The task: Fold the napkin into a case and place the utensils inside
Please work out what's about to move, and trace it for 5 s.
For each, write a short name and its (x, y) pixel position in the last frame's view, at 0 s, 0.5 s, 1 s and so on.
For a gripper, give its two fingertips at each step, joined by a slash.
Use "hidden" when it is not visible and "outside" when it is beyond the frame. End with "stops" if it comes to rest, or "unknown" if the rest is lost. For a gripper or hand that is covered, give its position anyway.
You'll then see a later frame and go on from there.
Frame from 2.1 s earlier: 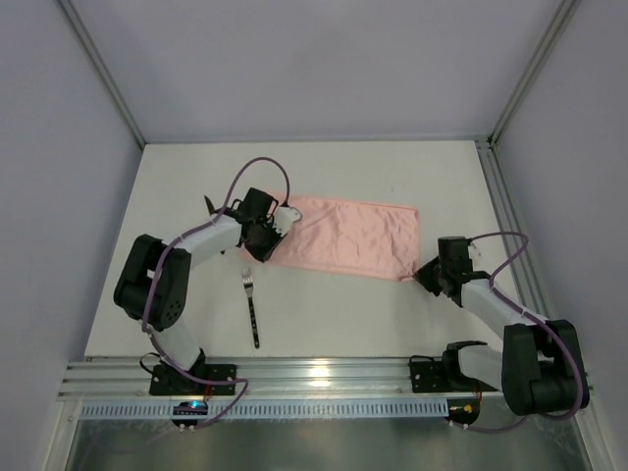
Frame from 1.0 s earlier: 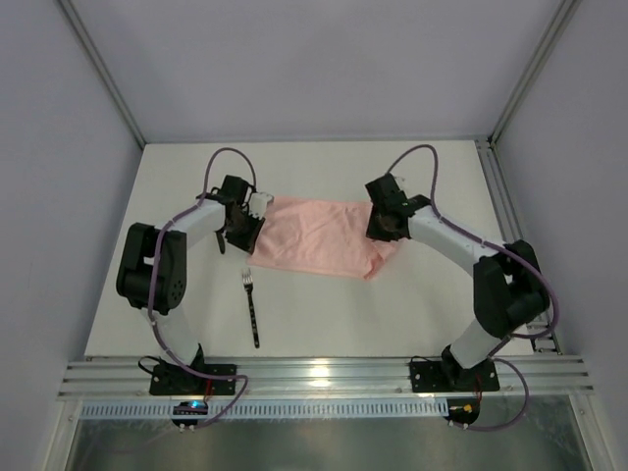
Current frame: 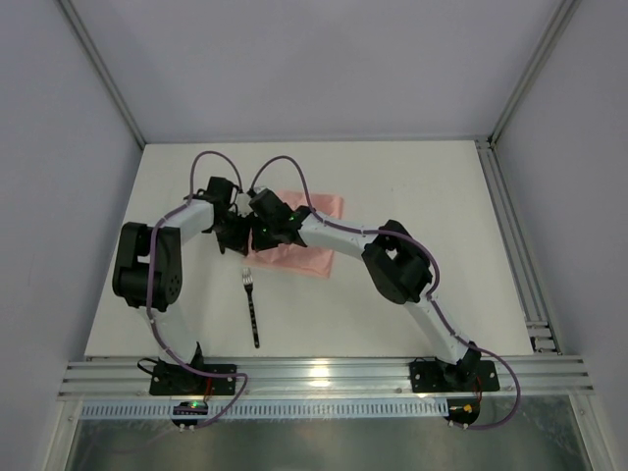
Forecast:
pink napkin: (295, 234) (292, 234) (292, 234) (292, 234) (302, 240) (319, 273) (321, 278) stops
robot's left gripper: (247, 254)/(248, 254) (242, 252)/(245, 253) (235, 245)/(244, 248) (235, 246)/(244, 249) (240, 248)/(248, 251) (266, 245)/(273, 251) (274, 243)/(283, 251) (275, 242)/(280, 246) (280, 241)/(282, 242) (280, 239)/(280, 239) (274, 248)/(274, 248)
robot's right gripper: (253, 249)/(253, 249) (247, 251)/(254, 249) (309, 197)/(315, 198) (328, 208)/(337, 212) (348, 225)/(348, 225) (354, 306)/(367, 311) (375, 262)/(389, 267) (362, 247)/(371, 249) (363, 247)/(363, 247) (358, 240)/(358, 240) (343, 222)/(349, 222)

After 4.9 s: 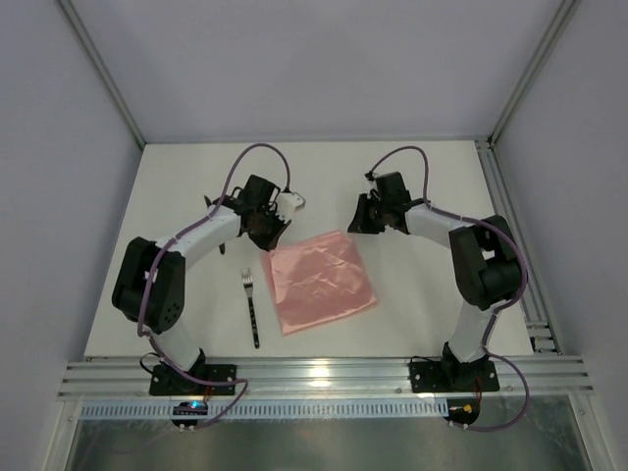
robot's left gripper: (275, 247)/(275, 247) (272, 248)/(272, 248) (270, 253)/(270, 253) (263, 255)/(263, 255) (259, 256)/(260, 256) (262, 252)/(263, 253) (263, 247)/(264, 248) (255, 234)/(266, 242) (265, 290)/(269, 296) (266, 286)/(269, 291) (265, 279)/(269, 286)
robot's right gripper: (349, 230)/(351, 231) (335, 226)/(342, 226) (337, 235)/(338, 235) (341, 239)/(341, 239) (342, 240)/(342, 240) (348, 235)/(352, 235) (350, 243)/(352, 243) (328, 278)/(328, 278) (327, 313)/(327, 313) (356, 316)/(356, 316) (364, 272)/(367, 273)

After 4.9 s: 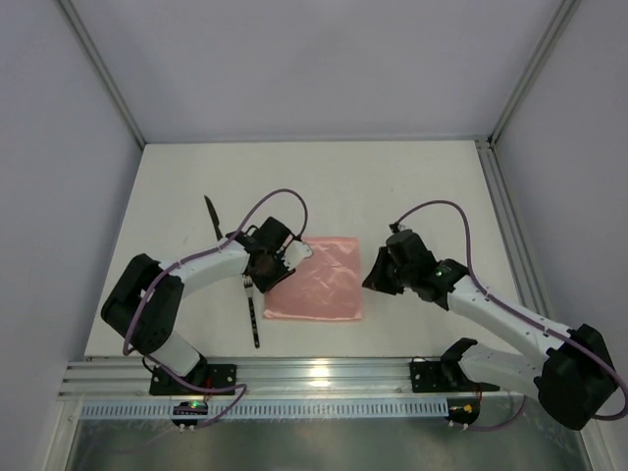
pink napkin: (313, 279) (313, 279) (313, 275) (320, 263) (330, 254) stops
robot's left gripper: (265, 282)/(269, 289) (251, 245)/(263, 252) (264, 243)/(270, 246) (275, 236)/(277, 237) (269, 223)/(277, 227) (302, 283)/(303, 286) (290, 292)/(291, 294) (278, 283)/(280, 286) (252, 231)/(261, 238) (258, 237)/(267, 242) (259, 237)/(268, 242)
robot's right gripper: (365, 284)/(366, 285) (358, 260)/(365, 261) (354, 249)/(357, 250) (363, 237)/(363, 237) (372, 228)/(379, 232) (361, 254)/(361, 254) (360, 274)/(360, 274) (361, 273)/(361, 273) (361, 187)/(366, 187) (367, 216)/(372, 215) (363, 219)/(368, 219)

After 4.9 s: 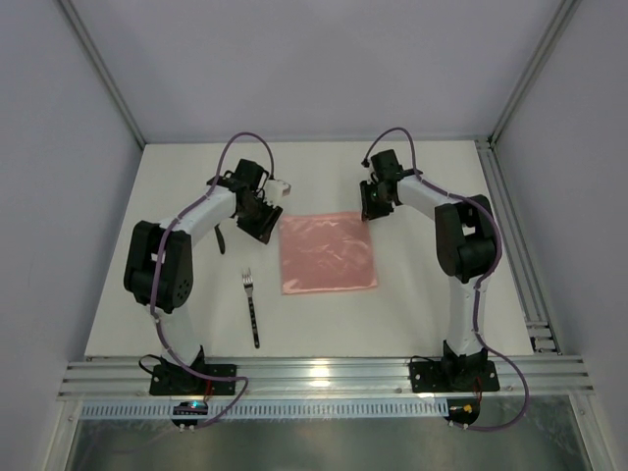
robot's left gripper: (259, 237)/(268, 242) (259, 237)/(268, 242) (260, 237)/(269, 242) (258, 235)/(267, 241) (256, 235)/(265, 240) (256, 237)/(265, 242) (256, 238)/(265, 243) (256, 238)/(265, 243) (257, 238)/(266, 243) (260, 229)/(268, 233) (291, 228)/(295, 232)
robot's right gripper: (363, 220)/(368, 219) (364, 219)/(364, 219) (359, 212)/(359, 212) (328, 239)/(328, 239) (299, 270)/(299, 270) (286, 281)/(286, 281) (287, 290)/(287, 290) (288, 293)/(288, 293) (282, 295)/(290, 290) (280, 271)/(285, 268) (325, 282)/(325, 282)

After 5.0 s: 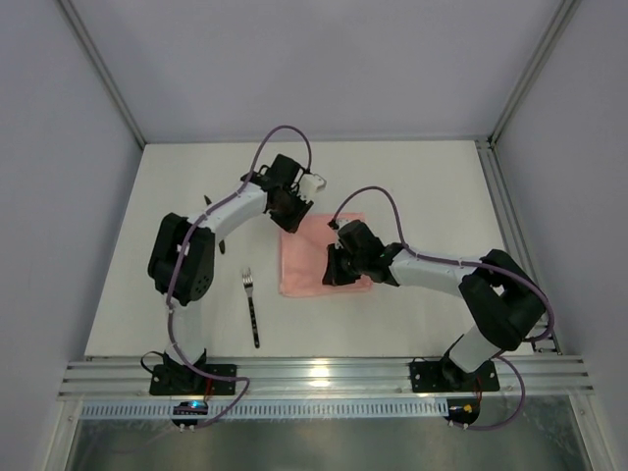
robot's left gripper: (291, 228)/(295, 232) (284, 227)/(287, 230) (288, 220)/(296, 230) (288, 286)/(287, 305) (288, 278)/(286, 294) (285, 284)/(285, 284) (292, 273)/(292, 273) (292, 274)/(292, 274) (292, 275)/(292, 275) stops
robot's right gripper: (324, 282)/(324, 282) (335, 285)/(335, 285) (335, 286)/(335, 286) (334, 286)/(334, 286) (333, 286)/(333, 286) (334, 283)/(334, 283) (355, 249)/(366, 245) (346, 303)/(361, 275) (332, 305)/(341, 278) (319, 289)/(327, 270) (323, 281)/(323, 281)

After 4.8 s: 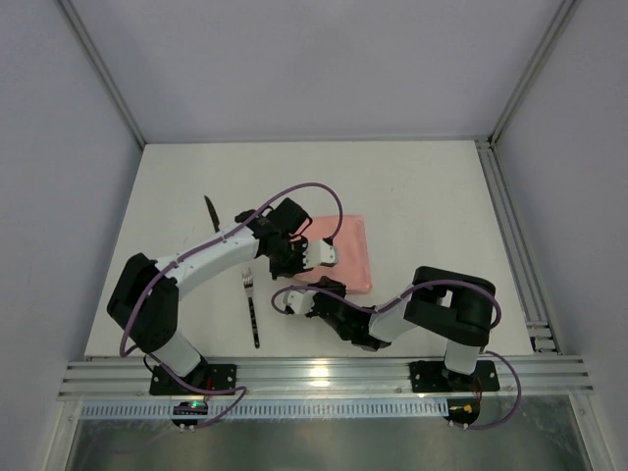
pink napkin: (326, 252) (310, 264) (294, 277) (278, 289) (297, 275) (312, 270) (320, 267) (320, 268) (320, 268) (319, 264) (319, 263)
robot's left gripper: (291, 277)/(291, 277) (285, 270)/(286, 281) (253, 224)/(262, 235) (219, 209)/(231, 217) (221, 204)/(233, 211) (256, 231)/(265, 241) (320, 279)/(322, 295) (338, 275)/(343, 288) (333, 222)/(339, 235) (315, 199)/(325, 213) (262, 215)/(275, 224)
robot's right gripper: (320, 282)/(322, 276) (323, 286)/(323, 286) (316, 292)/(316, 292) (280, 283)/(280, 283) (315, 252)/(315, 252) (344, 259)/(344, 259) (345, 260)/(345, 260) (346, 260)/(346, 260) (346, 261)/(346, 261) (341, 253)/(350, 261) (360, 239)/(383, 247)

